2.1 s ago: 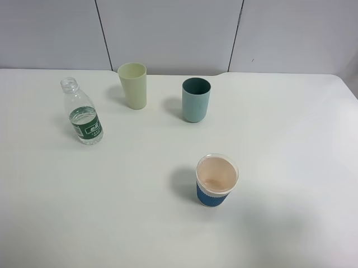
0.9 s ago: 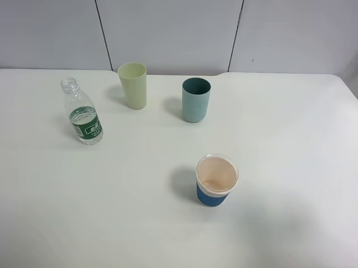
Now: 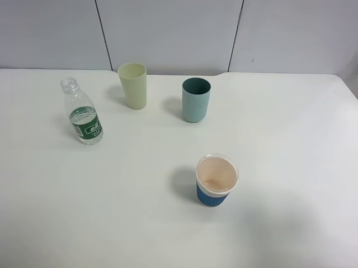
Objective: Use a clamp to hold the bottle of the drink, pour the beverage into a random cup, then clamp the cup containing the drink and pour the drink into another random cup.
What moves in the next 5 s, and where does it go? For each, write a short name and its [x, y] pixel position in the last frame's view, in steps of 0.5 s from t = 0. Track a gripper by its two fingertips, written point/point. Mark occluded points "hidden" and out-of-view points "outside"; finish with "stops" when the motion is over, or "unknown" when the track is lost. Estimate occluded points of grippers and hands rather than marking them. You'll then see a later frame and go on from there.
black robot gripper: outside outside outside outside outside [64, 150]/[13, 123] [86, 148]/[38, 124] [92, 137]/[48, 120] [97, 129]/[56, 117] [103, 127]/[61, 117] [108, 123]/[66, 115]

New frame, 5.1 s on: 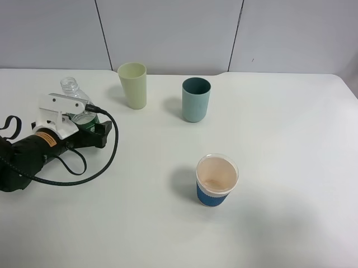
clear bottle with green label: [83, 113] [84, 113] [74, 94] [69, 84] [83, 94] [116, 101] [143, 117] [166, 131] [171, 140] [173, 139] [175, 136]
black robot gripper: [109, 122]/[68, 114] [101, 121]/[74, 116] [91, 105]/[63, 100] [86, 101]/[57, 92] [95, 119]/[65, 98] [122, 126]/[91, 88] [137, 137]/[122, 103] [150, 147]/[149, 117] [155, 151]/[158, 124] [157, 149]/[163, 121] [159, 145]/[166, 119]

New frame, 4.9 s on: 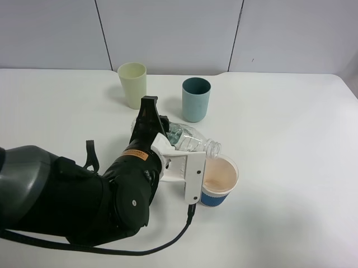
clear bottle with green label: [176, 136] [175, 137] [178, 134] [185, 129] [184, 128] [182, 127] [181, 126] [177, 122] [174, 119] stops
black robot gripper: [159, 145]/[166, 118] [158, 145]/[167, 119] [161, 142]/[172, 116] [167, 136]/[180, 111] [166, 135]/[181, 111] [164, 134]/[181, 111] [164, 133]/[181, 110] [160, 130]/[177, 107] [156, 127]/[175, 105] [156, 126]/[176, 104] [157, 125]/[178, 104]

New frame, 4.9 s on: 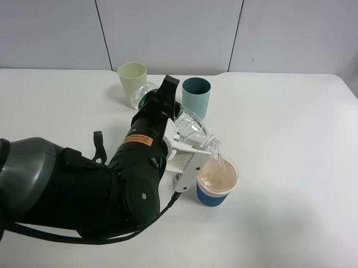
clear bottle with green label: [175, 117] [177, 117] [178, 116] [181, 115] [184, 114] [185, 113] [189, 113] [198, 111] [202, 108] [187, 110] [167, 113]
black robot gripper: [157, 126]/[177, 104] [159, 124]/[181, 104] [160, 124]/[182, 104] [163, 123]/[185, 104] [165, 121]/[189, 104] [167, 120]/[193, 104] [171, 118]/[198, 104] [180, 115]/[208, 104] [184, 112]/[212, 100] [171, 117]/[193, 98] [152, 129]/[157, 101]

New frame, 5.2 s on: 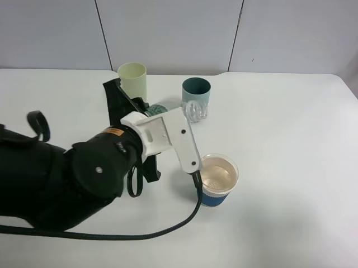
clear bottle with green label: [159, 114] [111, 98] [61, 89] [21, 91] [24, 98] [36, 105] [46, 112] [53, 116] [55, 118] stops
black robot gripper: [144, 134]/[143, 102] [116, 117]/[90, 99] [81, 102]/[43, 97] [45, 101]/[7, 98] [46, 107]/[10, 104] [57, 114]/[24, 111] [66, 121]/[35, 117] [71, 126]/[41, 121] [74, 128]/[41, 123] [77, 130]/[36, 123] [57, 111]/[19, 107]

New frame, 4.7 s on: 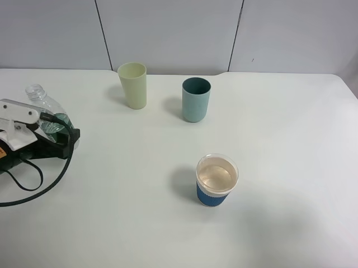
black robot gripper: [78, 131]/[35, 123] [46, 100]/[11, 98] [26, 80]/[0, 80] outside outside outside outside outside outside outside outside

